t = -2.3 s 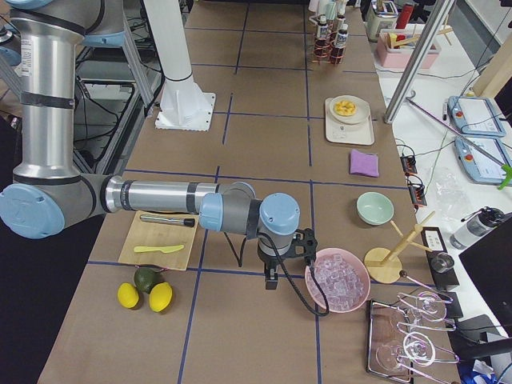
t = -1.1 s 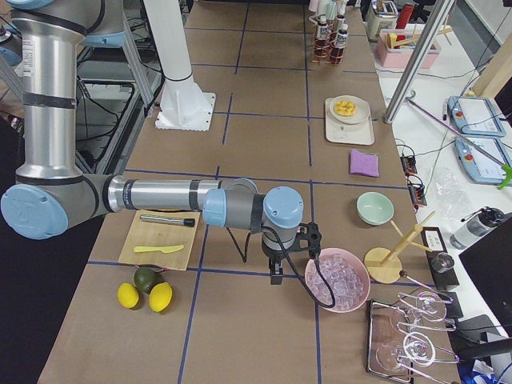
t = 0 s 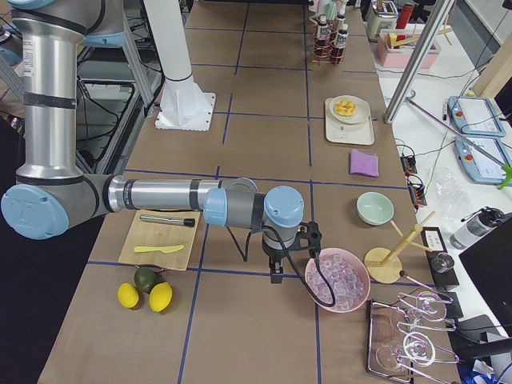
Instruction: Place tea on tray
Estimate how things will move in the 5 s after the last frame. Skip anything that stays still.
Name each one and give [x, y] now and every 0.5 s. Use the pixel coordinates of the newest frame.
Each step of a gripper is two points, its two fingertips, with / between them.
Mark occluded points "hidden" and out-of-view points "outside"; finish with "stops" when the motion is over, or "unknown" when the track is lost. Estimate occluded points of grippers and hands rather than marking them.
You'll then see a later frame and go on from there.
robot's left gripper: [312, 1]/[310, 8] [317, 10]/[316, 18] [319, 15]/[318, 23] [323, 18]/[322, 26] [322, 20]/[322, 26] [322, 20]/[321, 26] [322, 20]/[321, 25] [322, 20]/[321, 25] [322, 21]/[322, 24] [323, 18]/[323, 21] [325, 14]/[325, 16]

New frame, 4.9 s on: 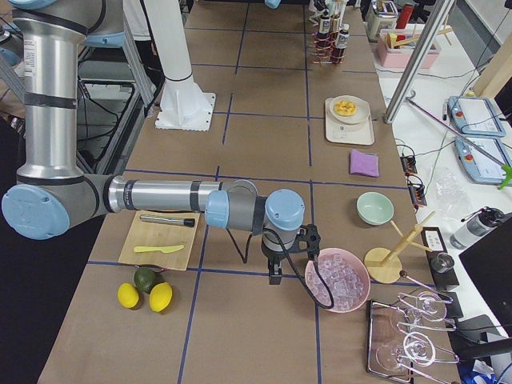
tea bottle with white cap: [323, 31] [324, 24] [322, 20] [321, 16] [317, 16] [308, 27] [302, 48] [298, 72] [293, 95] stops
robot's left gripper: [325, 14]/[325, 17] [326, 9]/[326, 12] [325, 5]/[325, 7] outside outside [312, 6]/[310, 9] [297, 34]/[297, 37] [292, 61]/[292, 64] [294, 74]/[295, 78] [292, 78]/[292, 82] [290, 77]/[291, 84]

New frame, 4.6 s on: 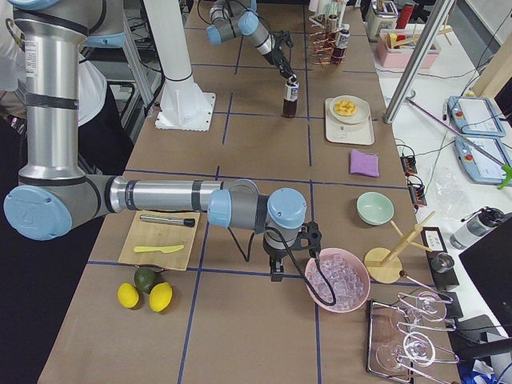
robot's left gripper: [291, 78]/[292, 82] [290, 76]/[291, 84] [288, 66]/[288, 77] [287, 50]/[285, 60] [285, 32]/[282, 43] [283, 13]/[279, 23] outside/[281, 4] outside outside stops
robot's right gripper: [273, 246]/[274, 275] [273, 246]/[274, 275] [273, 246]/[274, 275] [274, 242]/[276, 270] [277, 218]/[281, 245] [284, 196]/[290, 222] [290, 170]/[295, 194] [294, 128]/[297, 149] [289, 102]/[290, 121] [287, 84]/[285, 100] [289, 71]/[287, 85]

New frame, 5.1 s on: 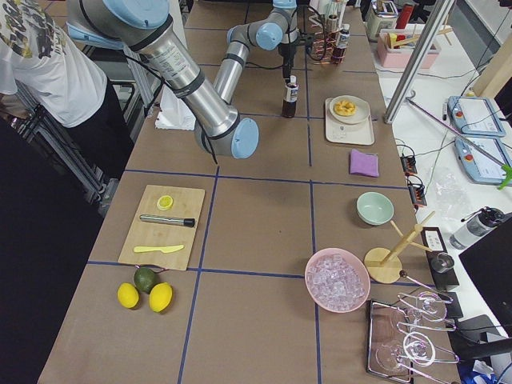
tea bottle with white cap: [290, 98] [290, 98] [290, 98] [290, 98] [290, 98] [290, 98] [309, 102] [330, 106] [345, 111] [346, 117] [346, 120]
robot's right gripper: [291, 68]/[288, 83] [295, 69]/[294, 81] [294, 73]/[295, 84] [292, 76]/[293, 86] [292, 78]/[293, 85] [291, 79]/[292, 84] [301, 77]/[302, 82] [330, 81]/[331, 85] [351, 89]/[353, 94] [352, 96]/[354, 100] [351, 97]/[352, 102]

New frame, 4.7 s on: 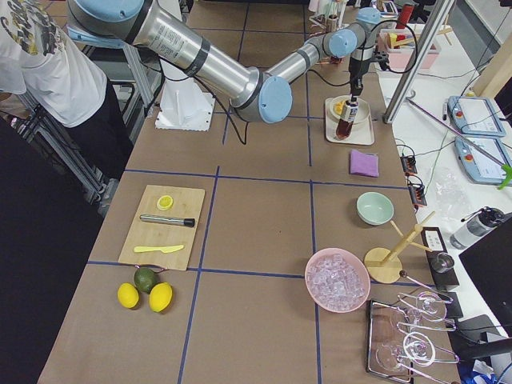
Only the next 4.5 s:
robot's right gripper: [352, 97]/[353, 102] [350, 98]/[351, 102] [349, 93]/[351, 102] [352, 81]/[355, 95] [345, 109]/[350, 125] [323, 160]/[332, 180] [292, 216]/[300, 241] [255, 254]/[257, 283] [251, 257]/[251, 287] [250, 258]/[251, 287]

